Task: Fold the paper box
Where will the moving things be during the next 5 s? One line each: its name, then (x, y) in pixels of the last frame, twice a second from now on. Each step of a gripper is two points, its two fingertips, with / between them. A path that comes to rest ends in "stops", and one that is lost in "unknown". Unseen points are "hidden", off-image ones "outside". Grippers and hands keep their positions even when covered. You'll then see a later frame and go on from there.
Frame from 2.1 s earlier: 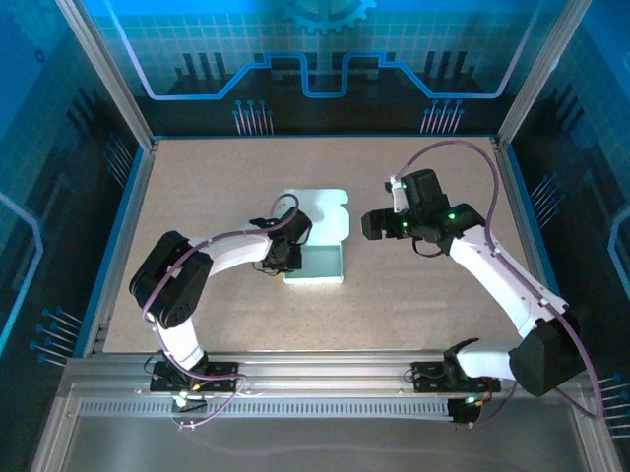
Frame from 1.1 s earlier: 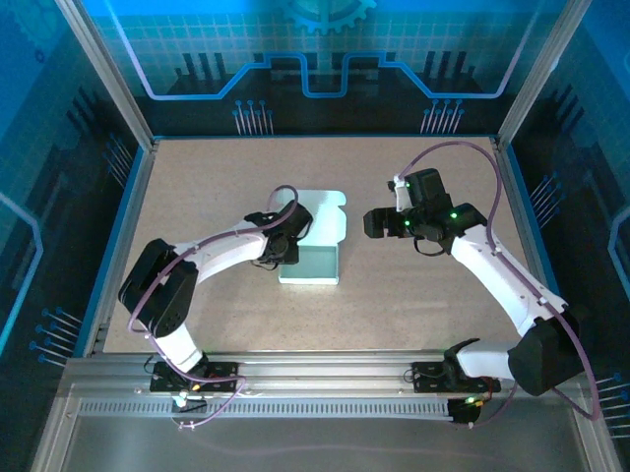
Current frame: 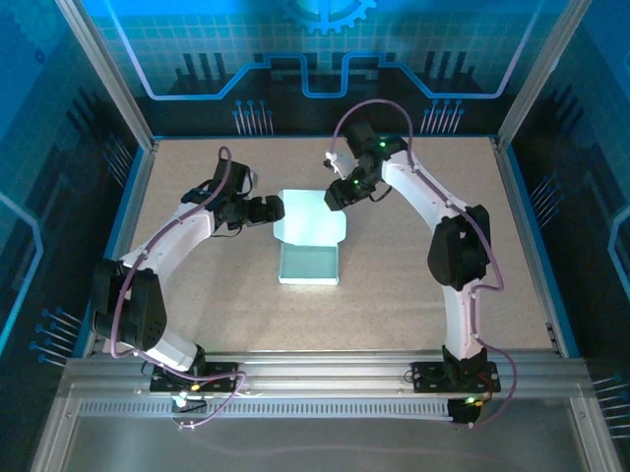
mint green paper box: (310, 236) (310, 236) (310, 236) (311, 237) (313, 236) (314, 232) (316, 228) (315, 225) stops
robot's left gripper: (249, 218)/(278, 212) (250, 221)/(279, 215) (251, 221)/(280, 215) (252, 222)/(281, 216) (252, 222)/(281, 216) (251, 221)/(281, 215) (261, 206)/(286, 202) (273, 207)/(285, 206) (277, 212)/(283, 212) (280, 215)/(280, 215) (282, 209)/(282, 209)
robot's right gripper: (330, 207)/(342, 201) (337, 206)/(351, 200) (339, 210)/(347, 207) (340, 214)/(342, 213) (339, 214)/(342, 213) (340, 214)/(340, 214) (345, 205)/(345, 205) (344, 203)/(345, 203) (343, 202)/(343, 202) (344, 201)/(344, 200) (344, 207)/(345, 207)

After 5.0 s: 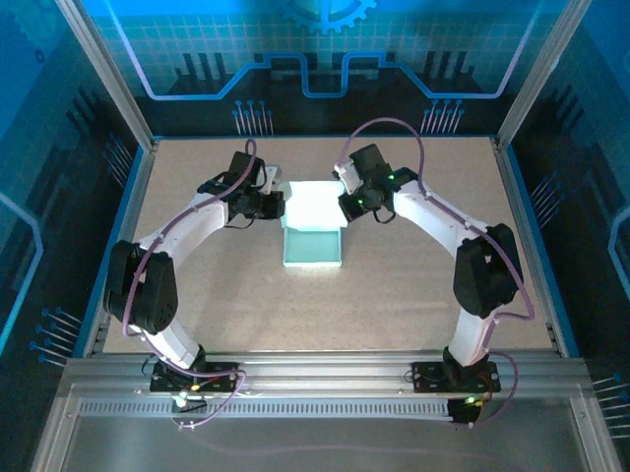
mint green paper box: (313, 222) (316, 224) (319, 226) (323, 229) (328, 224) (329, 224) stops
robot's left gripper: (282, 209)/(282, 209) (284, 212)/(285, 212) (289, 215)/(290, 215) (294, 220)/(294, 220) (294, 217)/(295, 217) (296, 214)/(296, 215) (299, 214)/(300, 214) stops
robot's right gripper: (344, 207)/(345, 207) (343, 210)/(344, 209) (345, 214)/(346, 214) (342, 216)/(351, 216) (341, 216)/(367, 214) (363, 200)/(383, 189) (358, 202)/(366, 195) (359, 204)/(366, 198) (359, 211)/(366, 205) (364, 208)/(365, 207) (364, 208)/(364, 207)

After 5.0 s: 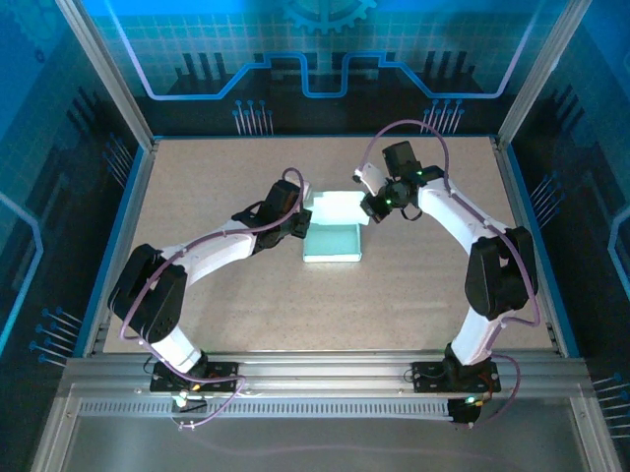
robot's left gripper: (301, 215)/(301, 215) (302, 212)/(303, 212) (304, 206)/(304, 206) (309, 207)/(310, 207) (313, 214)/(313, 214) (313, 216)/(313, 216) (312, 222)/(312, 222) (311, 226)/(311, 226) (308, 228)/(309, 228) (308, 229)/(309, 229) (296, 233)/(316, 237)
robot's right gripper: (364, 208)/(364, 207) (362, 209)/(362, 209) (361, 204)/(361, 204) (364, 207)/(364, 207) (366, 212)/(366, 212) (365, 216)/(366, 216) (365, 220)/(366, 220) (362, 225)/(366, 225) (353, 233)/(383, 230) (359, 207)/(386, 214) (347, 223)/(370, 231)

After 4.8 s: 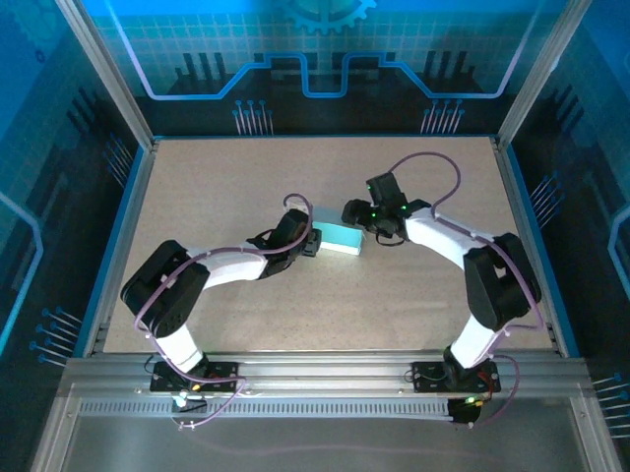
mint green paper box: (336, 230) (334, 232) (331, 233) (334, 232) (333, 232) (335, 226) (338, 220) (345, 218) (352, 220) (360, 223) (364, 229)
robot's left gripper: (302, 232)/(315, 234) (285, 240)/(314, 246) (295, 226)/(310, 222) (303, 233)/(309, 231) (303, 233)/(305, 232) (302, 233)/(303, 232) (294, 237)/(305, 231) (289, 204)/(316, 217) (305, 202)/(323, 233) (318, 205)/(327, 227) (329, 217)/(334, 231)
robot's right gripper: (349, 215)/(374, 224) (346, 226)/(366, 232) (345, 222)/(356, 223) (345, 220)/(361, 221) (350, 213)/(370, 218) (345, 214)/(359, 221) (347, 210)/(356, 216) (374, 192)/(381, 200) (388, 188)/(392, 197) (386, 204)/(389, 215) (386, 214)/(389, 225)

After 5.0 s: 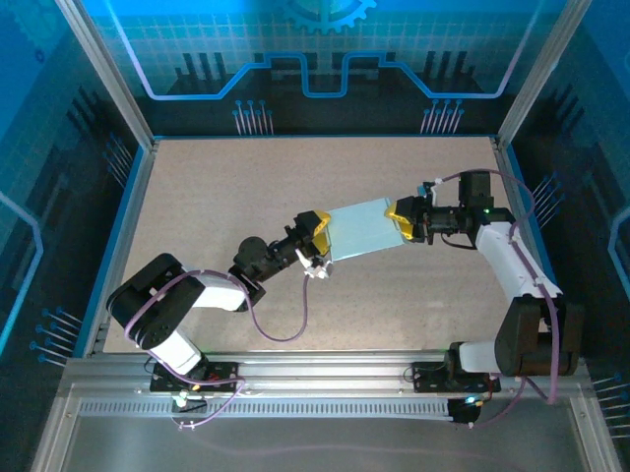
mint green paper box: (364, 229) (364, 228) (361, 230) (349, 245) (336, 260) (333, 264) (333, 264) (333, 264) (338, 262) (343, 263) (345, 263)
robot's left gripper: (329, 217)/(334, 231) (331, 221)/(334, 230) (330, 224)/(333, 236) (319, 248)/(323, 263) (311, 274)/(316, 286) (311, 274)/(316, 286) (311, 274)/(316, 286) (311, 274)/(316, 286) (316, 272)/(321, 284) (319, 270)/(324, 282) (320, 264)/(328, 280)
robot's right gripper: (386, 214)/(389, 225) (387, 212)/(390, 225) (404, 195)/(414, 218) (408, 206)/(435, 206) (374, 242)/(397, 223) (364, 236)/(375, 224) (360, 239)/(364, 233) (360, 236)/(361, 236) (366, 237)/(366, 236) (374, 242)/(375, 242) (376, 242)/(377, 241)

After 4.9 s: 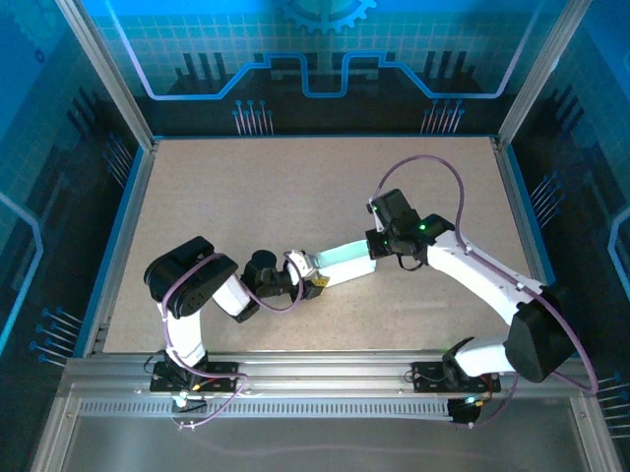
robot's left gripper: (321, 268)/(327, 281) (311, 256)/(328, 281) (301, 249)/(324, 271) (292, 249)/(320, 258) (305, 252)/(319, 253) (310, 253)/(316, 253) (316, 253)/(318, 253) (317, 252)/(317, 252) (318, 251)/(319, 251) (317, 255)/(317, 255) (307, 250)/(328, 247)

